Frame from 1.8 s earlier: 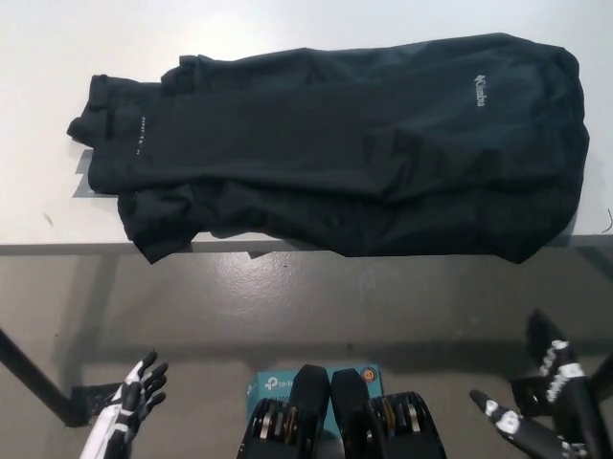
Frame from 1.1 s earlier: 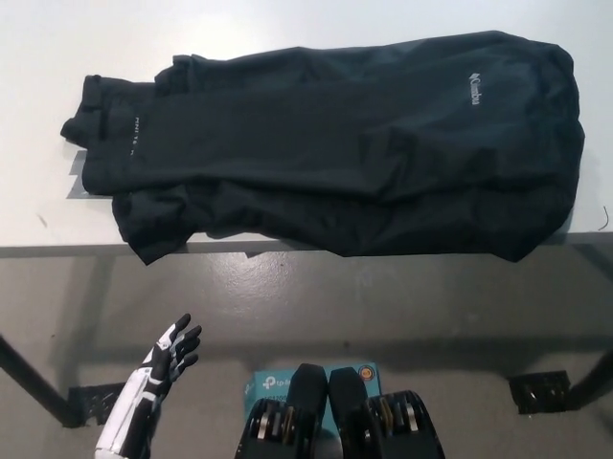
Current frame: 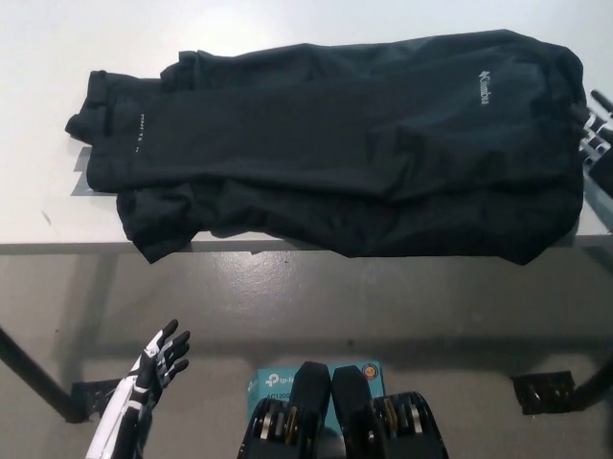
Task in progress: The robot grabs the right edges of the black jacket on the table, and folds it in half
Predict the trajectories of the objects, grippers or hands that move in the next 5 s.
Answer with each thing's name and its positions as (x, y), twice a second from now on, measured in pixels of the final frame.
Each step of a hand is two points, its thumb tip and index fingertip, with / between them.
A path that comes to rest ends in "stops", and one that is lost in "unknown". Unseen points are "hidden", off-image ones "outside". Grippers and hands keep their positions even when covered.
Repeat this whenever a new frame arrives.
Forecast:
black jacket: (351, 146) (346, 146) (346, 146) (347, 146) (347, 146) (347, 146) (344, 146) (324, 145) (319, 142) (329, 137) (376, 131)
left robot hand: (147, 352)/(175, 321) (138, 351)/(166, 319) (134, 349)/(162, 317) (129, 348)/(157, 316) (124, 347)/(152, 315) (120, 346)/(148, 314) (116, 345)/(145, 313) (114, 344)/(143, 311) stops
right robot hand: (590, 165)/(572, 110) (578, 163)/(566, 112) (600, 148)/(574, 104) (601, 159)/(575, 116) (604, 181)/(575, 142) (609, 192)/(576, 157) (559, 165)/(554, 147) (519, 137)/(526, 128) (517, 112)/(520, 113) (542, 92)/(540, 99) outside

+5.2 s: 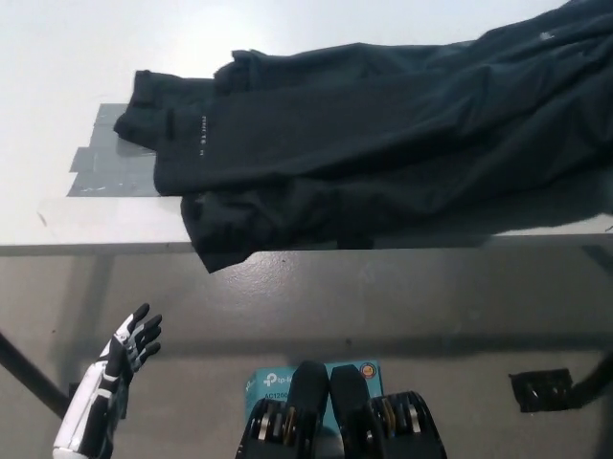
black jacket: (403, 129) (365, 127) (293, 134) (247, 141) (243, 149) (244, 153) stops
left robot hand: (117, 338)/(147, 305) (120, 340)/(150, 308) (122, 341)/(153, 309) (126, 339)/(158, 308) (130, 337)/(162, 306) (137, 337)/(170, 307) (145, 331)/(179, 303) (147, 319)/(180, 291) (143, 310)/(174, 282) (134, 305)/(164, 276) (134, 323)/(164, 295)
right robot hand: outside outside outside (147, 65)/(123, 39) (157, 131)/(147, 100) (133, 144)/(116, 73) (83, 100)/(56, 2) outside (537, 164)/(566, 60) (481, 284)/(527, 190) (452, 354)/(497, 267)

